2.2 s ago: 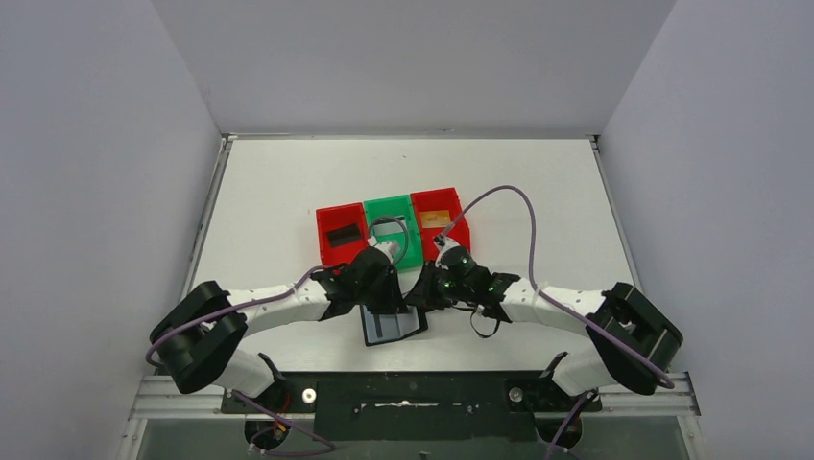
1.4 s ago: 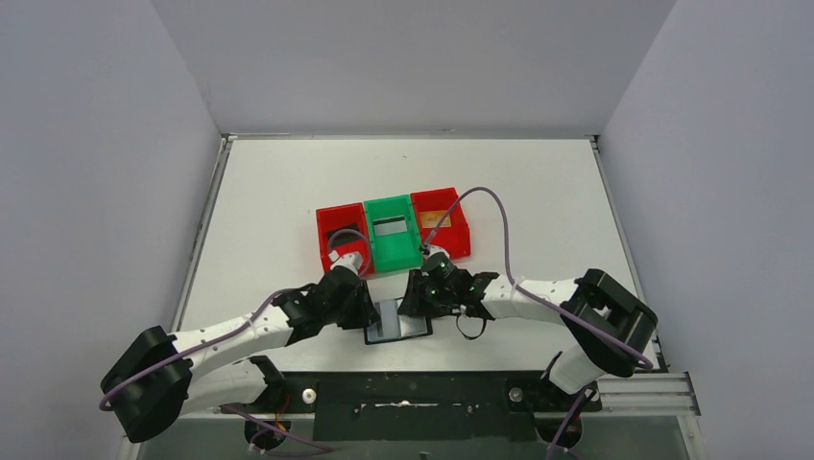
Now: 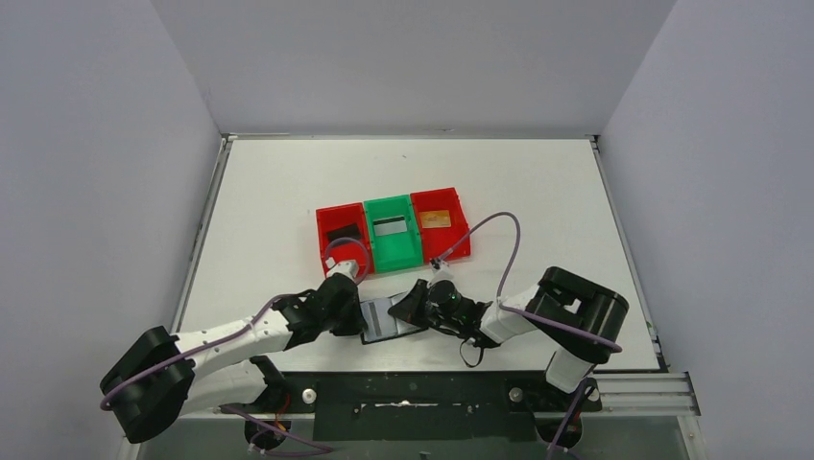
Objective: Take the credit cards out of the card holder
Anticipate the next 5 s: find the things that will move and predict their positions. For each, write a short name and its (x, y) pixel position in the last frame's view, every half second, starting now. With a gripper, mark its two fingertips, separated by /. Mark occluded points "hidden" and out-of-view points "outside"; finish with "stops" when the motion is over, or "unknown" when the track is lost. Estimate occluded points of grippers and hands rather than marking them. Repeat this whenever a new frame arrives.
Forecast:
silver credit card with black stripe: (387, 316) (382, 330) (385, 330) (387, 329) (391, 329) (393, 329) (393, 329) (394, 326) (398, 320) (402, 317) (405, 318)
robot's left gripper: (366, 325)/(366, 325) (355, 318)/(369, 318) (364, 323)/(372, 323) (368, 323)/(374, 323) (369, 322)/(373, 322) (367, 322)/(371, 322) (365, 323)/(369, 323) (356, 320)/(365, 319) (385, 313)/(393, 313) (387, 322)/(388, 322) (382, 323)/(383, 323)
robot's right gripper: (389, 312)/(390, 313) (388, 326)/(388, 326) (391, 323)/(391, 323) (394, 323)/(394, 323) (400, 325)/(400, 325) (403, 325)/(404, 325) (394, 328)/(395, 328) (404, 323)/(404, 323) (407, 314)/(407, 314) stops

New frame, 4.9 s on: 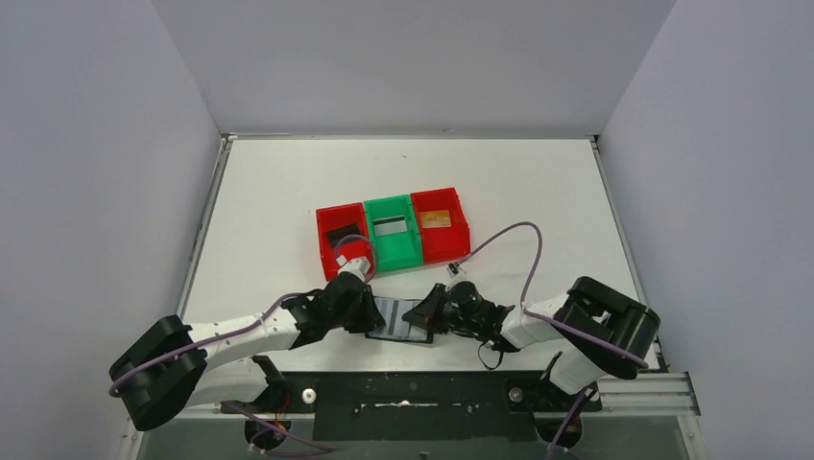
black card holder with clear sleeves: (399, 319) (399, 319) (399, 319) (399, 319) (399, 319) (401, 320) (407, 324) (411, 324) stops
silver credit card with black stripe: (403, 318) (414, 317) (420, 306) (422, 289) (425, 274) (433, 259) (451, 267) (458, 271) (460, 270) (450, 260) (434, 249)
robot's left gripper: (383, 323)/(384, 322) (382, 322)/(383, 322) (371, 316)/(382, 316) (361, 302)/(378, 301) (368, 302)/(383, 302) (401, 308)/(411, 309) (418, 316)/(426, 317) (426, 323)/(436, 325) (434, 318)/(440, 318) (425, 300)/(434, 299) (367, 262)/(382, 257)
robot's right gripper: (404, 318)/(405, 318) (414, 316)/(414, 316) (424, 304)/(424, 304) (421, 285)/(421, 285) (418, 272)/(418, 272) (432, 259)/(432, 259) (451, 268)/(451, 268) (457, 272)/(457, 272) (462, 274)/(462, 274) (462, 263)/(462, 263) (436, 252)/(436, 252)

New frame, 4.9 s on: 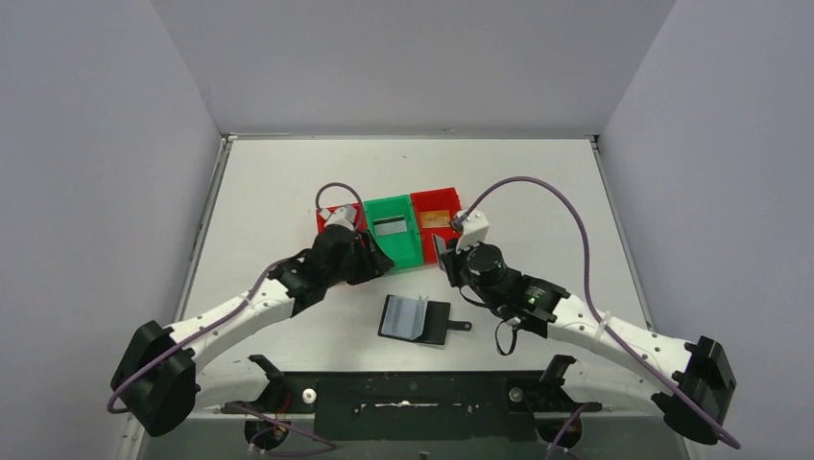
silver credit card with black stripe: (441, 252) (393, 234) (388, 228) (388, 227) (391, 226) (396, 227) hidden (397, 225) hidden hidden hidden
robot's left gripper: (380, 268)/(393, 263) (303, 258)/(331, 244) (277, 256)/(310, 244) (269, 253)/(303, 240) (254, 255)/(289, 239) stops
robot's right gripper: (442, 255)/(442, 255) (402, 236)/(402, 236) (391, 222)/(391, 222) (391, 219)/(391, 219) (394, 211)/(394, 210) (394, 214)/(394, 213) (390, 225)/(393, 211) (386, 218)/(393, 202) (373, 203)/(386, 199) (366, 285)/(381, 282) (380, 310)/(395, 307)

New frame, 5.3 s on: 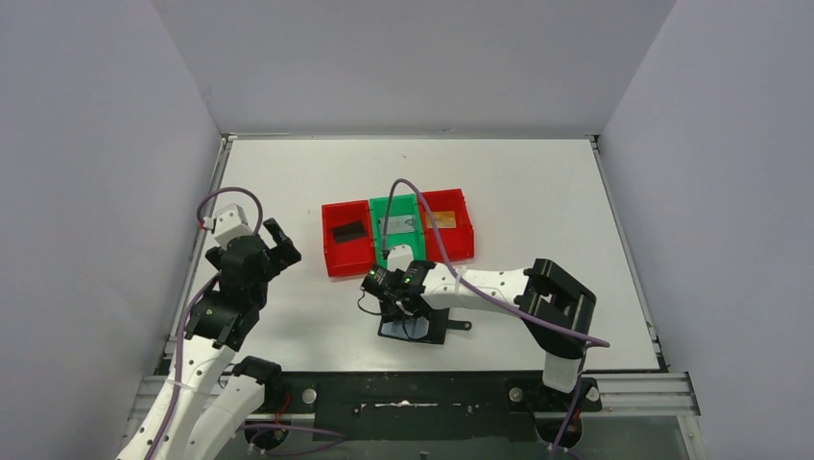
robot's left gripper: (253, 256)/(288, 239) (254, 257)/(289, 240) (256, 257)/(291, 241) (292, 252)/(322, 243) (368, 276)/(394, 281) (395, 286)/(416, 284) (407, 292)/(423, 290) (410, 303)/(421, 301) (417, 302)/(417, 302) (403, 295)/(403, 295) (400, 294)/(400, 294)
robot's right gripper: (393, 315)/(410, 312) (389, 317)/(410, 313) (397, 315)/(403, 314) (405, 311)/(408, 311) (411, 311)/(414, 311) (418, 311)/(421, 311) (418, 311)/(422, 311) (419, 312)/(422, 312) (413, 310)/(424, 310) (425, 287)/(439, 288) (445, 297)/(454, 299)

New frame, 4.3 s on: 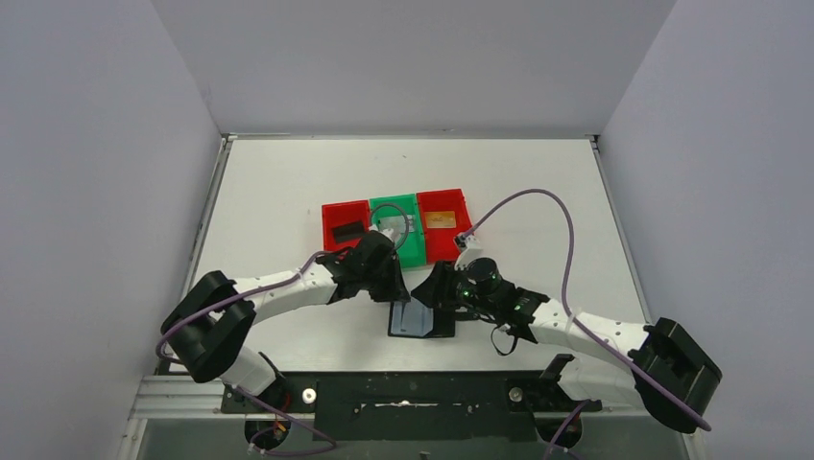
black card holder with clear sleeves: (422, 316) (409, 315) (398, 314) stops
robot's left gripper: (410, 298)/(410, 298) (394, 297)/(394, 297) (410, 295)/(420, 295) (418, 308)/(431, 308) (419, 305)/(432, 306) (416, 292)/(430, 293) (410, 294)/(418, 293) (411, 299)/(419, 299) (399, 288)/(412, 287) (381, 300)/(394, 299) (380, 305)/(390, 304)
robot's right gripper: (413, 292)/(426, 291) (444, 292)/(457, 294) (441, 301)/(448, 303) (445, 289)/(451, 291) (452, 279)/(457, 281) (449, 275)/(454, 277) (428, 283)/(430, 283) (403, 307)/(405, 306) (409, 307)/(410, 307) (405, 300)/(407, 300) (391, 304)/(395, 304)

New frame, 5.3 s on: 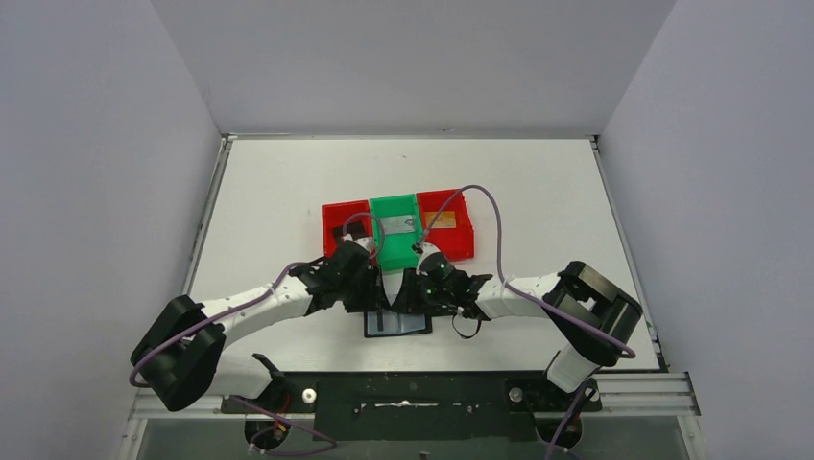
robot's left gripper: (377, 308)/(389, 307) (379, 314)/(384, 314) (380, 314)/(382, 314) (377, 312)/(385, 311) (398, 301)/(406, 301) (392, 315)/(395, 315) stops
robot's right gripper: (392, 308)/(397, 308) (397, 308)/(399, 308) (402, 308)/(402, 308) (406, 309)/(406, 309) (406, 308)/(406, 308) (407, 308)/(407, 308) (412, 308)/(413, 309) (409, 310)/(410, 311) (410, 312)/(410, 312) (416, 313)/(416, 313) (417, 313)/(420, 314)

